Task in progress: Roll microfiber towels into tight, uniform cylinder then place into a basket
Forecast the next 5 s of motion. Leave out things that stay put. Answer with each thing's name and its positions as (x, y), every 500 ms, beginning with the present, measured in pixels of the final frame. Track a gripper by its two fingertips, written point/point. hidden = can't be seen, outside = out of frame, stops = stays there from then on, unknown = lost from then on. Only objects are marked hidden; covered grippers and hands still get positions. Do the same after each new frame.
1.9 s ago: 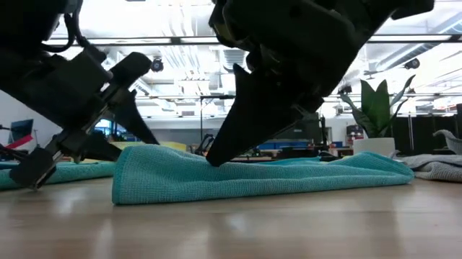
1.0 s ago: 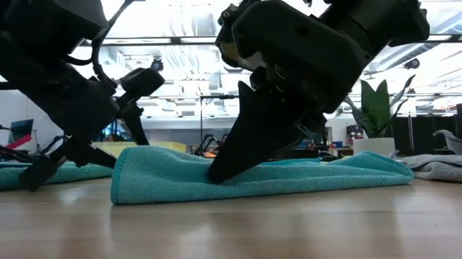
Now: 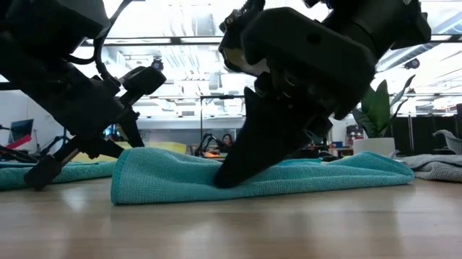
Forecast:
robot's left gripper: (153, 167)/(152, 167) (147, 163)/(146, 163) (137, 160)/(137, 161) (140, 156)/(140, 157) (143, 150)/(133, 160) (133, 128)/(121, 138) (141, 155)/(125, 169) (149, 156)/(131, 171) (156, 167)/(138, 183) (164, 149)/(148, 166) (154, 157)/(153, 158)
robot's right gripper: (223, 183)/(224, 183) (235, 195)/(236, 195) (236, 197)/(236, 197) (239, 202)/(239, 202) (250, 209)/(249, 209) (246, 194)/(246, 194) (244, 142)/(245, 146) (253, 148)/(253, 151) (254, 149)/(254, 151) (262, 161)/(263, 162) (271, 172)/(271, 172)

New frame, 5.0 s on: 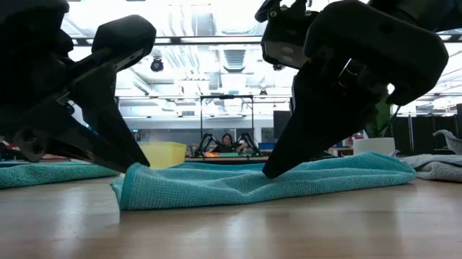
teal microfiber towel: (258, 181) (246, 183) (223, 189) (217, 189) (214, 190) (219, 191) (219, 191) (219, 192) (219, 194) (219, 195) (215, 194)
robot's left gripper: (154, 157)/(153, 158) (124, 146)/(124, 146) (81, 172)/(81, 172) (56, 201)/(56, 201) (22, 141)/(22, 141) (95, 118)/(95, 118) (128, 73)/(127, 73) (143, 97)/(108, 112) (132, 178)/(75, 218) (127, 177)/(71, 215) (46, 219)/(29, 229)
robot's right gripper: (271, 172)/(271, 172) (277, 177)/(277, 176) (278, 177)/(278, 177) (300, 194)/(299, 192) (302, 195)/(301, 194) (301, 157)/(300, 159) (377, 160)/(369, 156) (420, 177)/(401, 166) (408, 177)/(394, 167) (421, 182)/(406, 173) (421, 159)/(405, 151)

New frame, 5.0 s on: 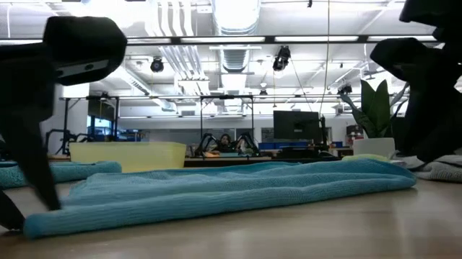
teal microfiber towel: (215, 194) (206, 196) (200, 197) (194, 198) (206, 198) (221, 201) (227, 206) (227, 207) (227, 207) (227, 206) (226, 200)
robot's left gripper: (46, 219)/(29, 229) (1, 227)/(1, 227) outside outside outside outside outside outside outside outside outside
robot's right gripper: (421, 159)/(405, 151) (422, 170)/(405, 161) (422, 179)/(402, 169) (394, 191)/(380, 182) (439, 186)/(439, 186) outside outside outside outside outside outside

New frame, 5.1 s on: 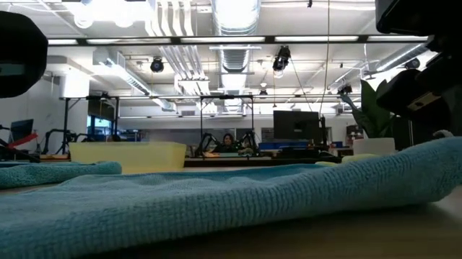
teal microfiber towel: (225, 199) (229, 185) (230, 187) (241, 176) (236, 185) (235, 192) (236, 198) (237, 203) (238, 202) stops
robot's left gripper: outside outside outside outside (11, 158)/(9, 158) (13, 166)/(11, 167) (16, 207)/(14, 207) (4, 210)/(2, 211) outside (10, 174)/(5, 176) (9, 138)/outside
robot's right gripper: outside (458, 163)/(458, 163) outside outside outside outside outside outside outside outside outside

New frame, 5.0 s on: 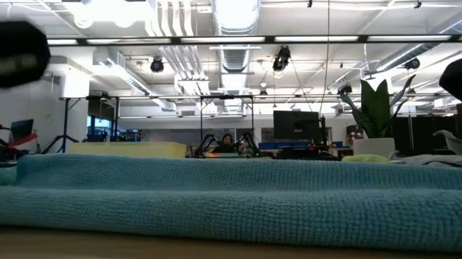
robot's left gripper: (9, 138)/outside (134, 54)/(128, 56) (126, 131)/(116, 138) (125, 134)/(115, 141) (71, 151)/(58, 160) (79, 184)/(68, 192) (99, 80)/(91, 83) (94, 155)/(85, 156) (106, 190)/(98, 193) (116, 157)/(109, 159) (79, 160)/(68, 160)

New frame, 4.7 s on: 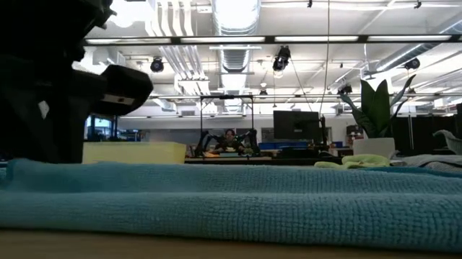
teal microfiber towel: (240, 203) (240, 202) (240, 201) (240, 202) (240, 202) (240, 203) (240, 204) (240, 203) (241, 195) (241, 186) (242, 181)
robot's left gripper: (84, 160)/(73, 160) (79, 158)/(69, 158) (81, 118)/(70, 117) (74, 143)/(63, 142) (73, 147)/(61, 146) (87, 150)/(41, 146) (82, 184)/(49, 182) (49, 180)/(47, 180) (48, 162)/(48, 162) (42, 130)/(42, 130) (27, 148)/(27, 148)

